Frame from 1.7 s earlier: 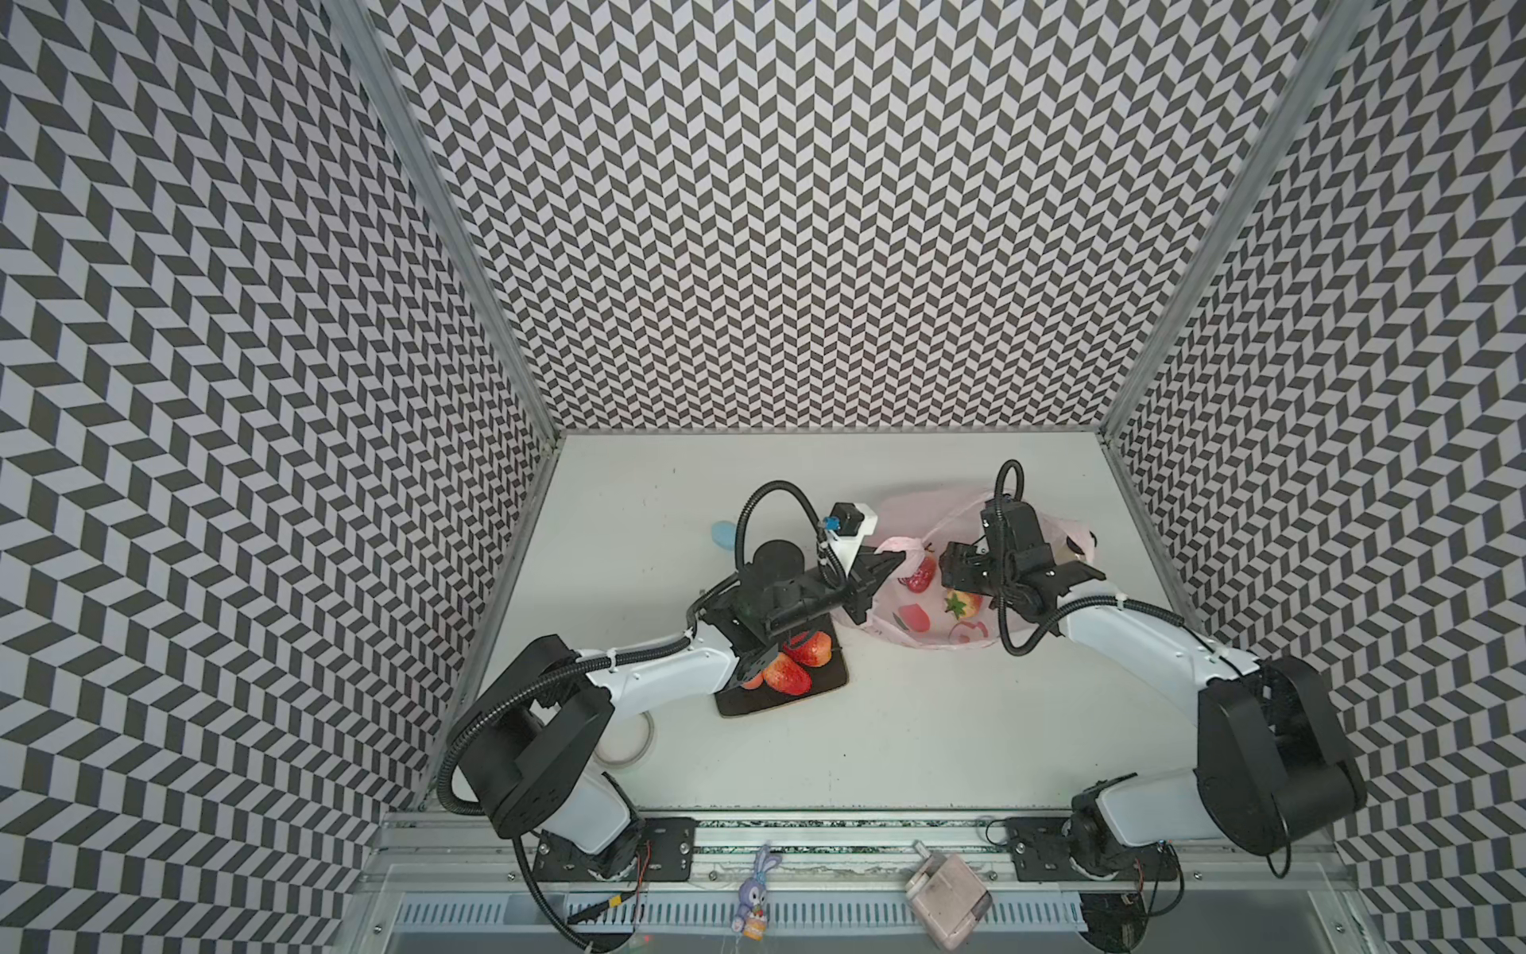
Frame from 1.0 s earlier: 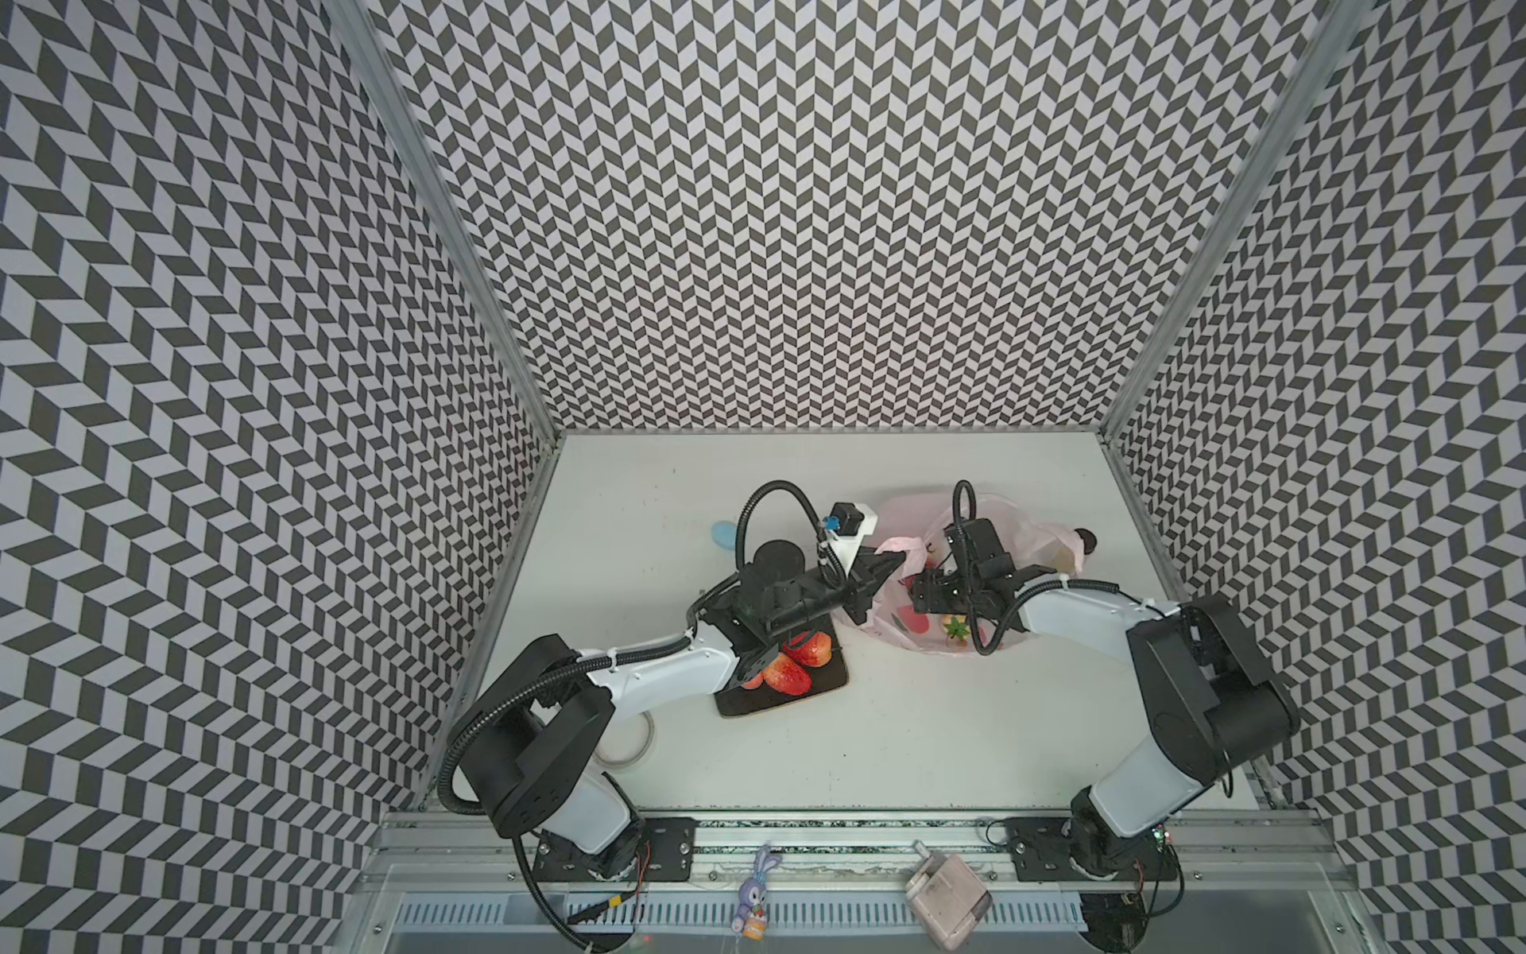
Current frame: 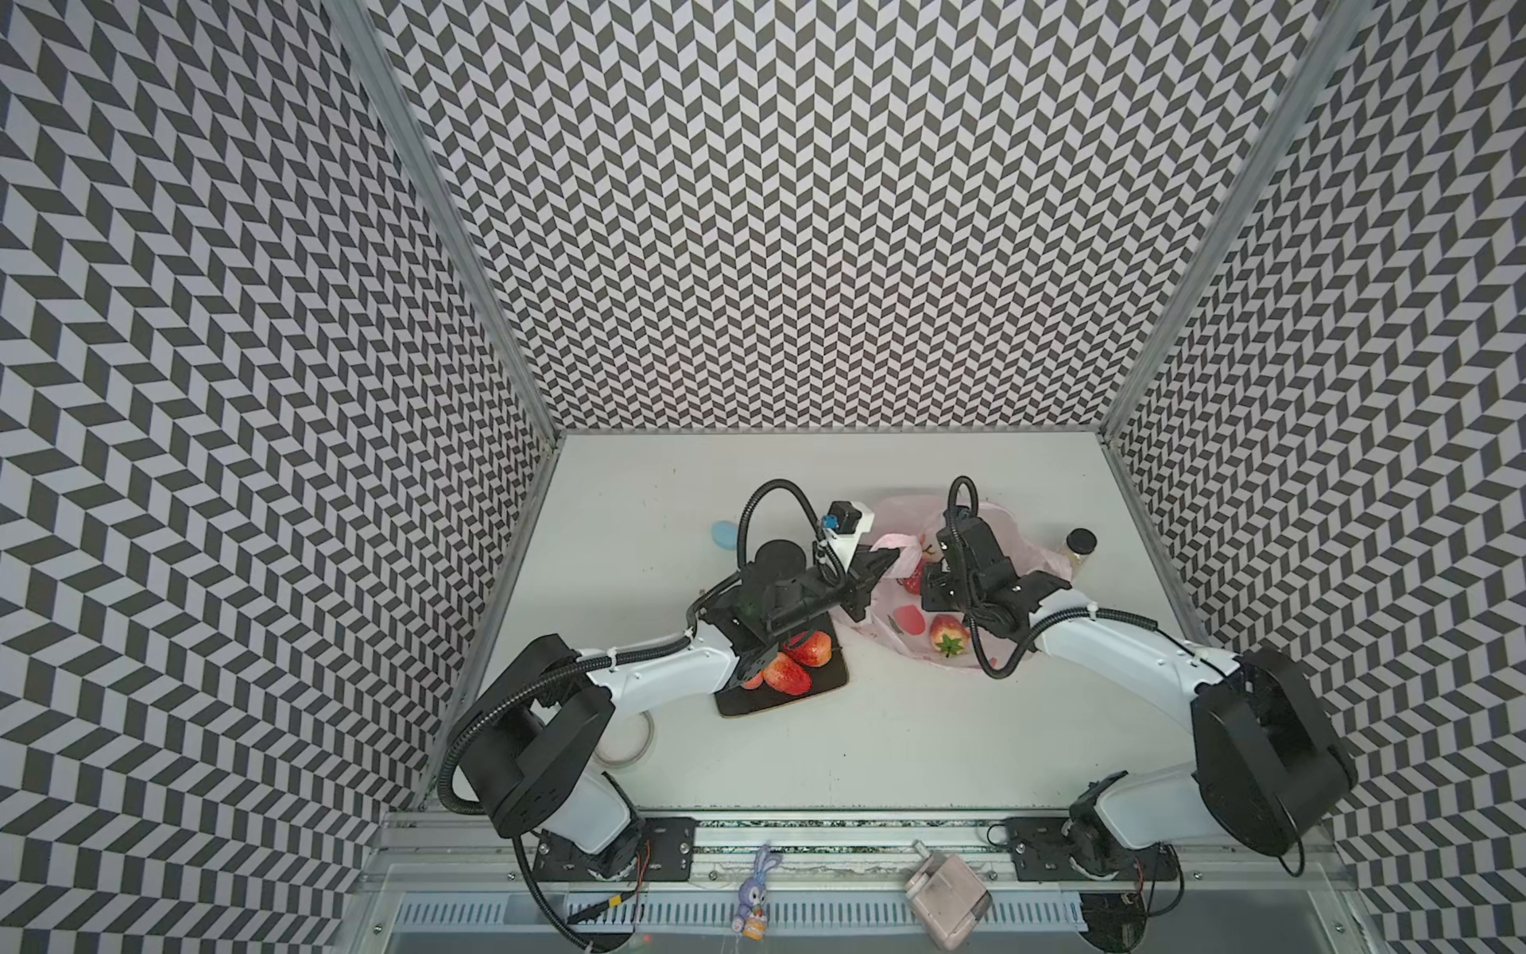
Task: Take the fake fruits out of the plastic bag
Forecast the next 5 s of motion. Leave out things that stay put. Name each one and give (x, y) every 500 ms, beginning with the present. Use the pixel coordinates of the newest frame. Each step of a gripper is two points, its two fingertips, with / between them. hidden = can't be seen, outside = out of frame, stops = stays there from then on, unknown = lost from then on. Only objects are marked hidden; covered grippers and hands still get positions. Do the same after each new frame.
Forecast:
plump strawberry with green leaves: (947, 637) (938, 657) (935, 665) (937, 665) (938, 665) (943, 661) (961, 608) (943, 578) (878, 599) (802, 629) (741, 615)
left gripper: (897, 549)/(899, 553) (895, 576)/(897, 581) (894, 591)/(897, 596) (897, 591)/(899, 596) (899, 591)/(901, 595) (897, 579)/(899, 584) (925, 508)/(928, 513) (897, 494)/(924, 525) (809, 470)/(848, 486) (709, 451)/(755, 444) (649, 529)/(668, 515)
right gripper: (925, 606)/(925, 572) (913, 650)/(910, 613) (904, 648)/(899, 616) (908, 665)/(904, 625) (909, 665)/(905, 628) (923, 665)/(925, 631) (939, 608)/(947, 575) (932, 594)/(925, 565) (868, 621)/(868, 586) (792, 654)/(802, 612) (730, 632)/(746, 603)

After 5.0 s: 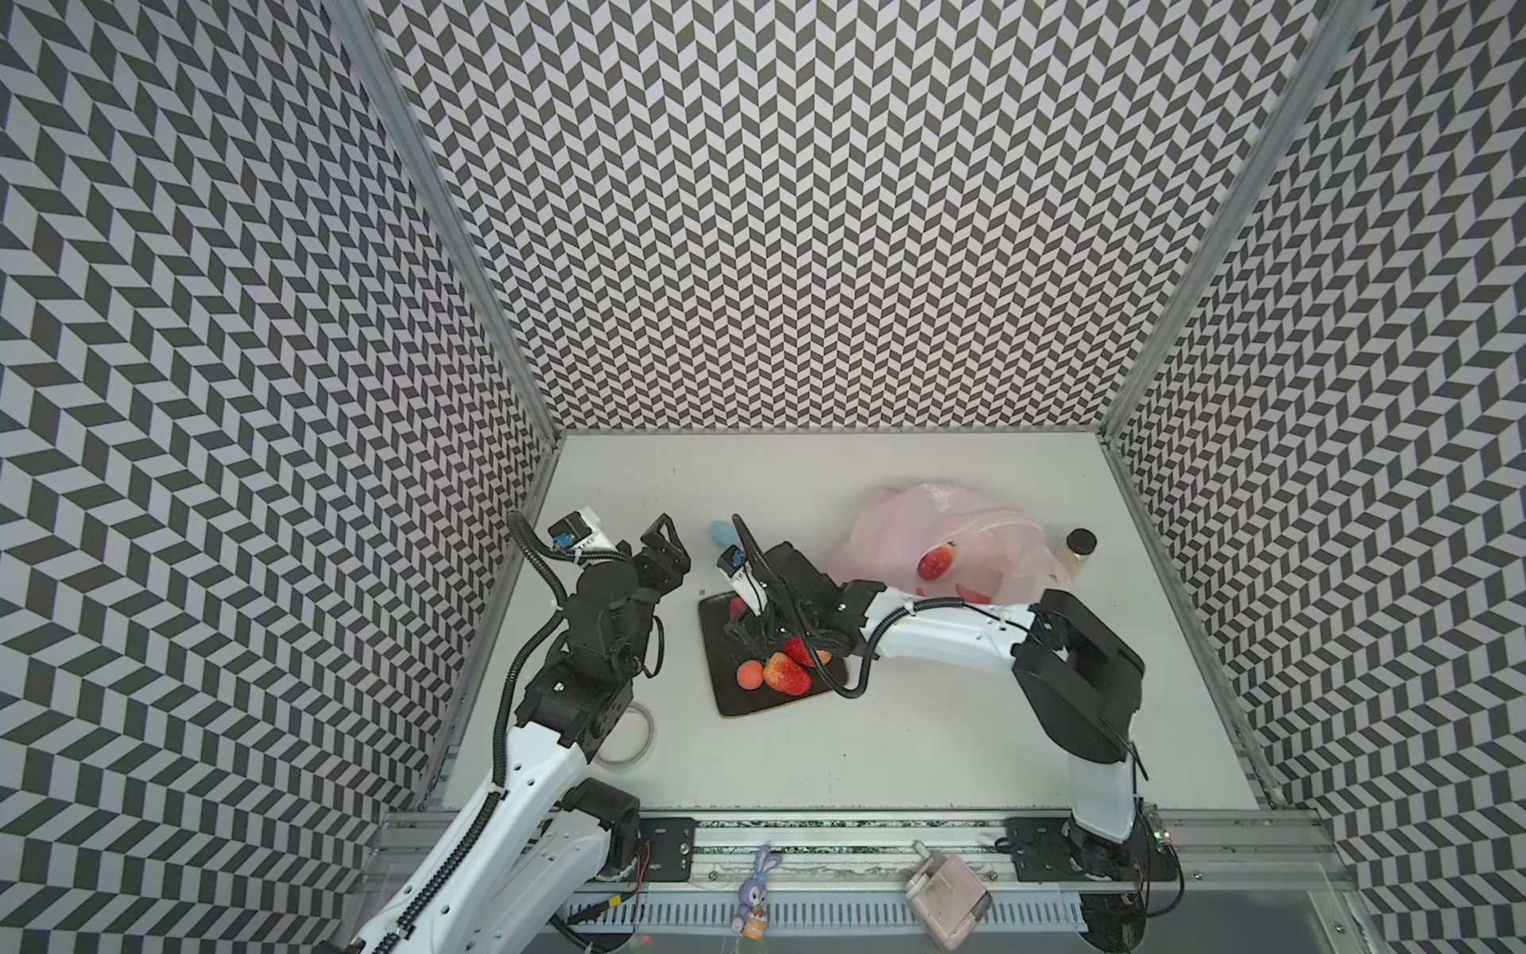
left gripper: (649, 529)/(668, 515) (651, 533)/(670, 519) (700, 528)/(719, 522) (850, 567)/(855, 618) (901, 609)/(895, 664) (912, 611)/(907, 656) (916, 612)/(909, 653) (902, 597)/(899, 624) (868, 542)/(873, 546) stops
right gripper: (730, 632)/(746, 603) (726, 636)/(744, 605) (758, 582)/(779, 562) (897, 560)/(897, 523) (957, 546)/(951, 504) (973, 546)/(966, 501) (973, 546)/(966, 501) (968, 551)/(960, 506) (942, 577)/(930, 534) (916, 586)/(918, 546) (905, 583)/(916, 548)

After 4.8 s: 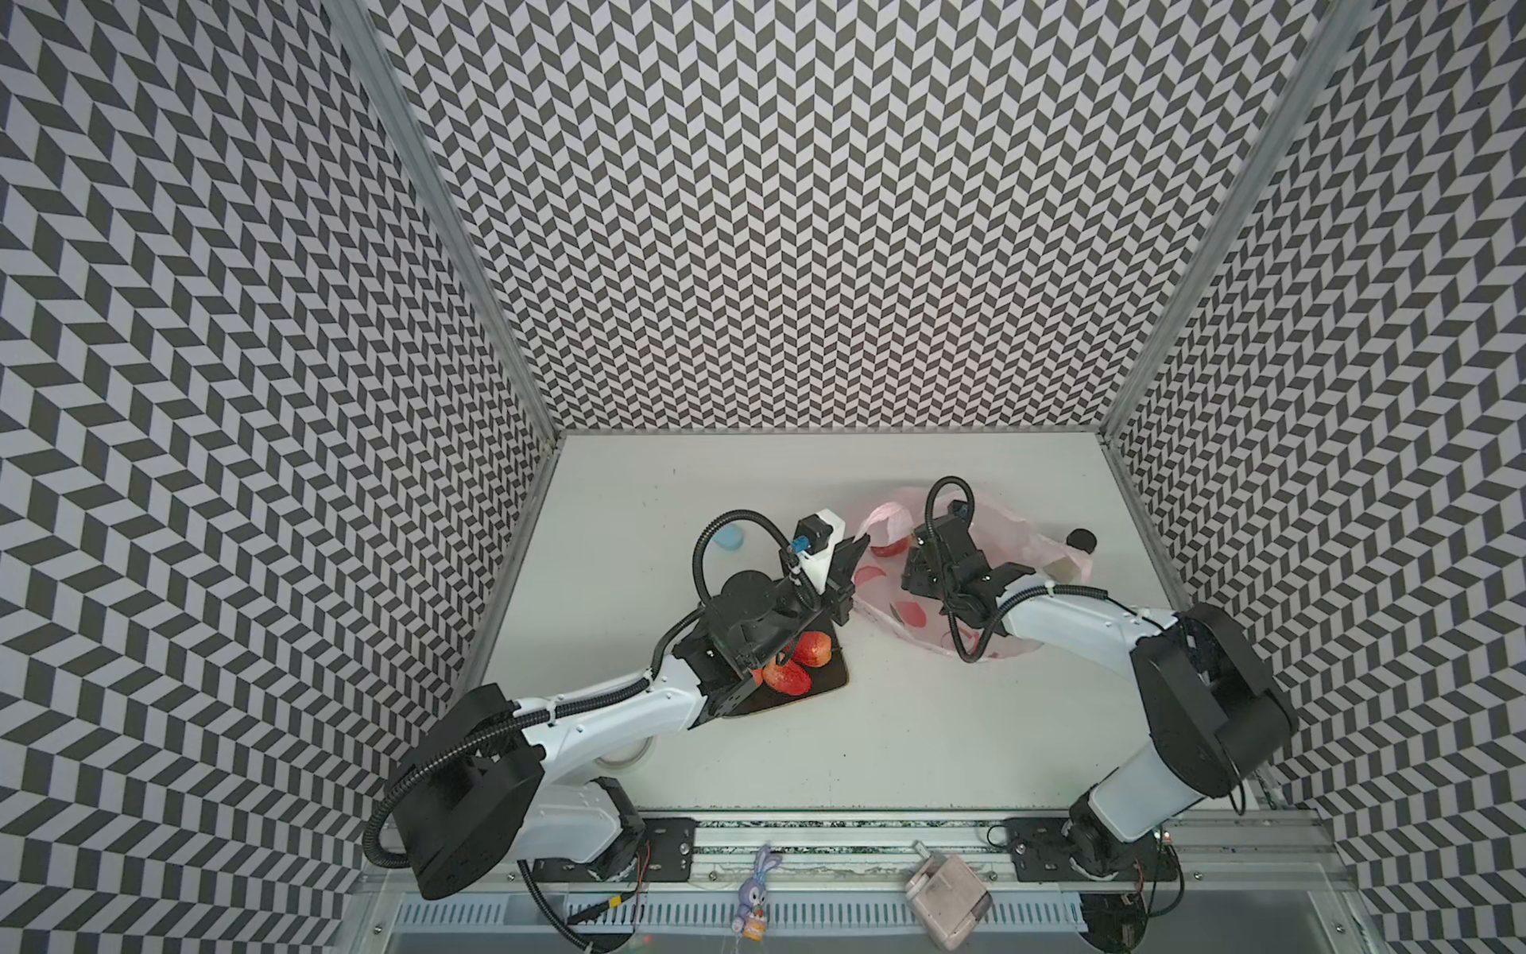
pink plastic bag: (963, 572) (963, 568) (963, 563) (953, 558) (944, 550) (942, 531) (931, 522) stops
red and yellow strawberry: hidden hidden (923, 551) (931, 554) (920, 562) (835, 593) (794, 594) (787, 596) hidden (789, 601) (789, 601)
red strawberry with stem: (894, 544) (906, 537) (918, 529) (911, 520) (908, 512) (916, 509) stops
left gripper: (863, 534)/(868, 539) (862, 534)/(867, 539) (861, 534)/(866, 539) (866, 504)/(871, 509) (868, 476)/(873, 481) (858, 459)/(863, 464) (846, 448)/(850, 453) stops
right gripper: (904, 587)/(913, 551) (907, 577)/(919, 544) (911, 568)/(925, 537) (920, 573)/(922, 541) (910, 583)/(907, 550) (823, 612)/(841, 581) (783, 610)/(804, 582) (777, 608)/(796, 582) (779, 608)/(799, 581) (797, 603)/(821, 574) (855, 582)/(880, 559)

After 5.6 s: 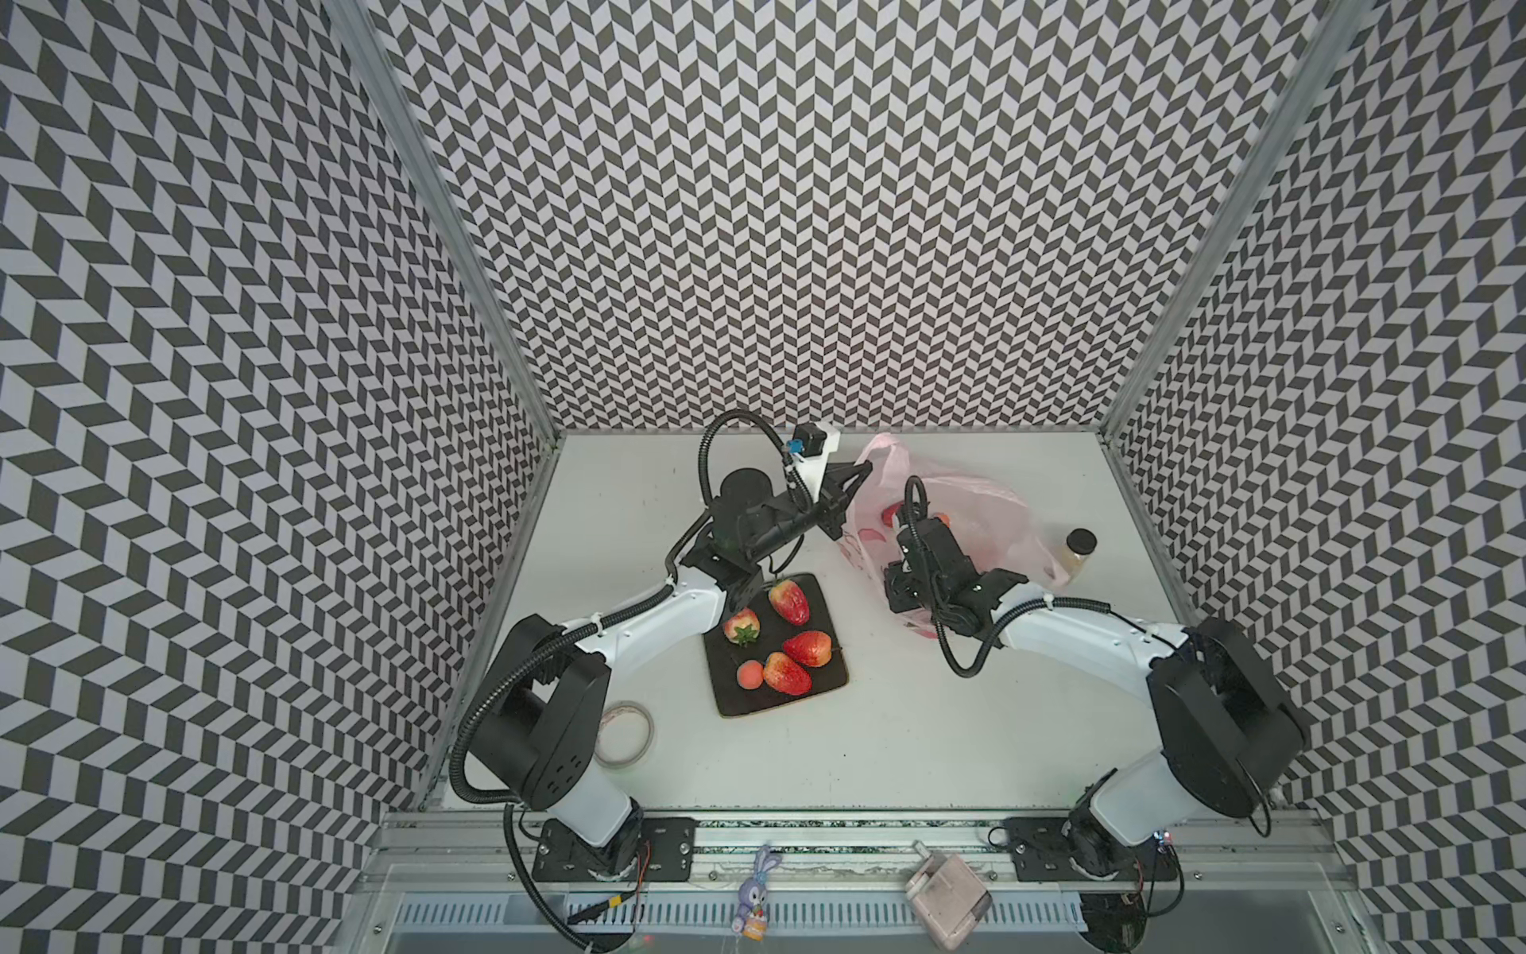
pink plastic bag: (951, 537) (961, 541) (973, 541) (981, 539) (992, 531) (999, 518) (991, 530) (982, 543) (980, 547) (966, 540) (961, 531)
small round peach: (939, 520) (928, 513) (923, 513) hidden hidden hidden hidden hidden hidden (937, 568) (836, 594)
red strawberry with stem: (899, 513) (892, 513) hidden hidden hidden hidden hidden (913, 553) (915, 542) (923, 532) (925, 526)
left gripper: (868, 463)/(873, 467) (874, 498)/(878, 503) (888, 525)/(890, 530) (904, 534)/(907, 539) (911, 535)/(914, 540) (920, 549)/(922, 554) (913, 553)/(915, 558) (907, 539)/(910, 543) (898, 503)/(903, 508) (881, 479)/(886, 484) (870, 471)/(875, 476)
right gripper: (889, 601)/(899, 565) (920, 581)/(927, 550) (925, 546)/(933, 519) (929, 539)/(939, 506) (921, 538)/(937, 505) (925, 529)/(937, 499) (928, 530)/(935, 504) (933, 533)/(936, 512) (934, 545)/(931, 525) (933, 574)/(924, 551) (827, 610)/(843, 586)

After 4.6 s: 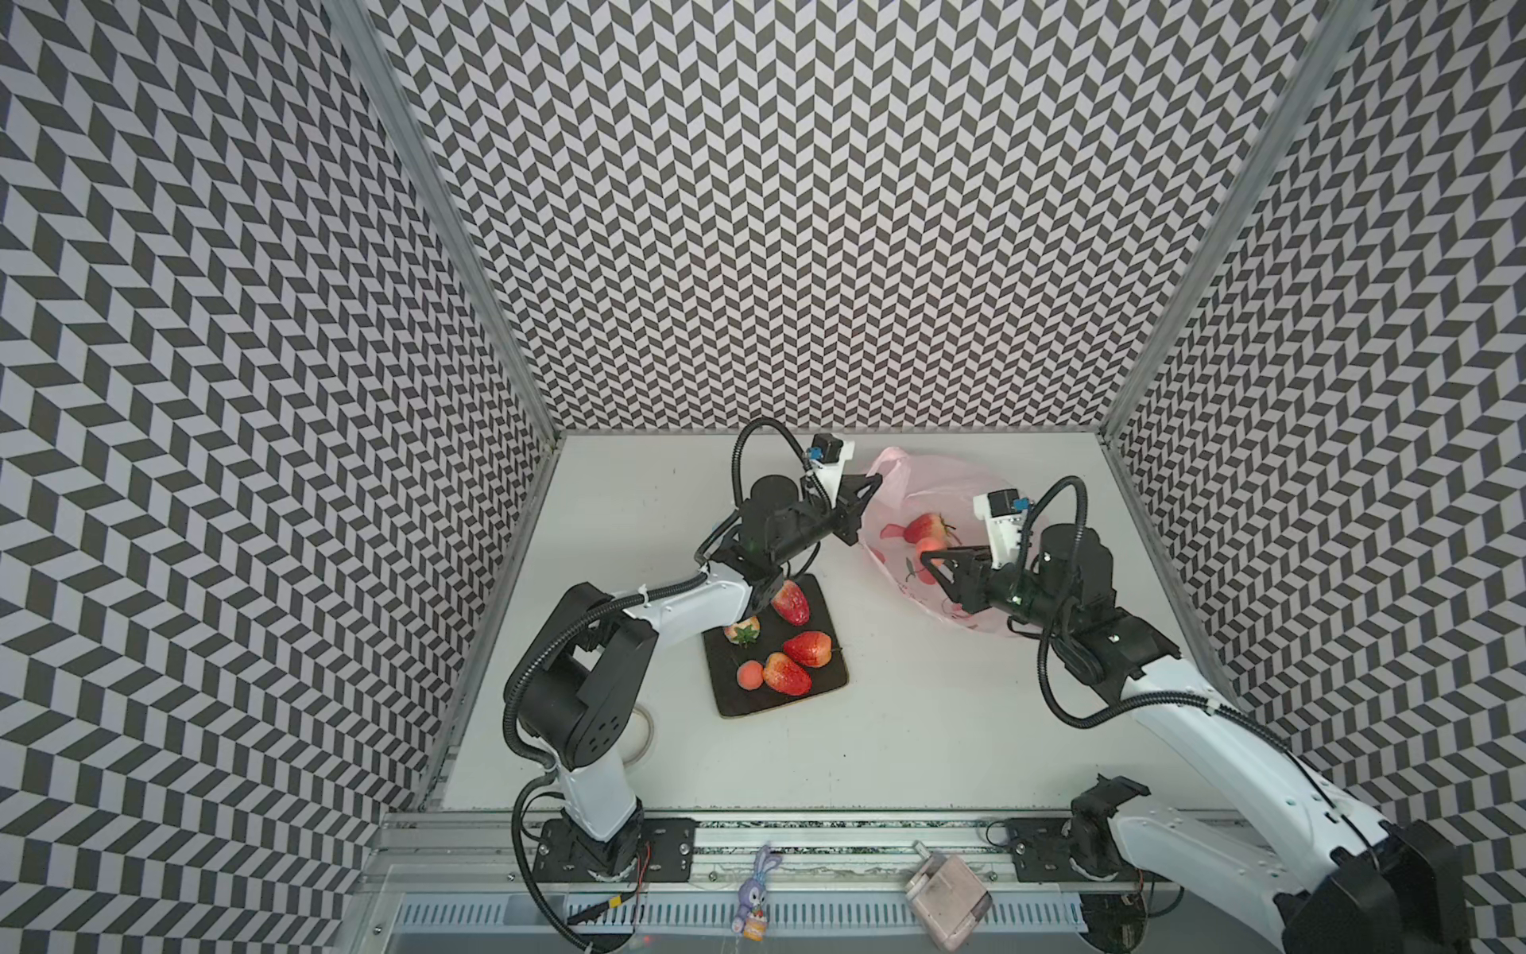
small round peach: (937, 568) (811, 601) (770, 603) (764, 604) (765, 609) (765, 611) (765, 611) (765, 611) hidden hidden (765, 611)
left gripper: (877, 475)/(882, 479) (868, 470)/(873, 475) (856, 463)/(861, 467) (852, 463)/(857, 468) (853, 465)/(858, 470) (857, 465)/(862, 470) (875, 473)/(880, 478) (896, 485)/(900, 490) (904, 491)/(908, 496) (901, 488)/(905, 493) (889, 479)/(894, 483)
right gripper: (932, 580)/(923, 556) (801, 618)/(823, 594) (763, 618)/(782, 594) (765, 614)/(785, 591) (779, 617)/(802, 589) (864, 593)/(881, 561) (911, 561)/(921, 526) (898, 543)/(914, 510) (892, 536)/(911, 506) (903, 534)/(917, 507) (921, 537)/(927, 510)

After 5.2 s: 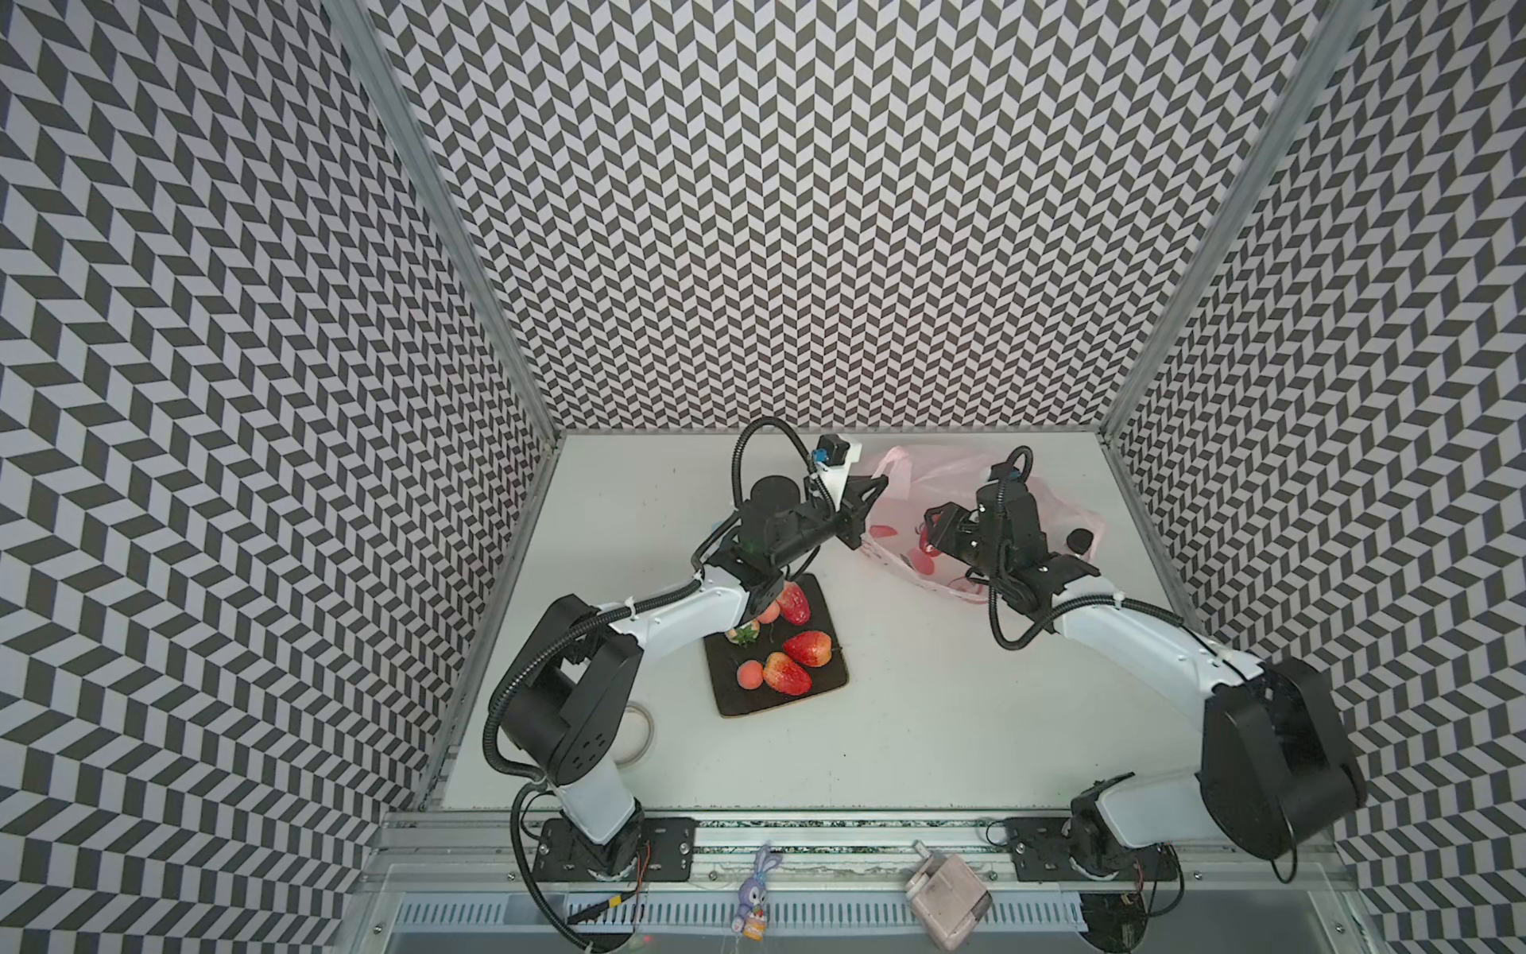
pink plastic bag: (978, 525) (969, 520) (956, 514) (948, 513) (945, 517) (943, 518) (942, 518) (942, 515) (955, 528) stops
red strawberry with stem: (932, 534) (886, 567) (861, 588) (830, 598) (772, 623) stops
left gripper: (885, 475)/(889, 479) (873, 473)/(877, 478) (851, 469)/(883, 493) (759, 447)/(814, 471) (684, 510)/(718, 502) (668, 534)/(691, 516) (665, 537)/(687, 518) (641, 549)/(660, 527) (616, 567)/(649, 548) (597, 580)/(641, 563) (609, 569)/(656, 557)
right gripper: (928, 539)/(930, 513) (873, 573)/(891, 545) (843, 595)/(872, 566) (813, 607)/(844, 580) (753, 635)/(780, 605) (743, 643)/(770, 609) (751, 630)/(785, 601) (913, 577)/(906, 527) (966, 585)/(972, 544) (1004, 589)/(1018, 555) (997, 586)/(1002, 546)

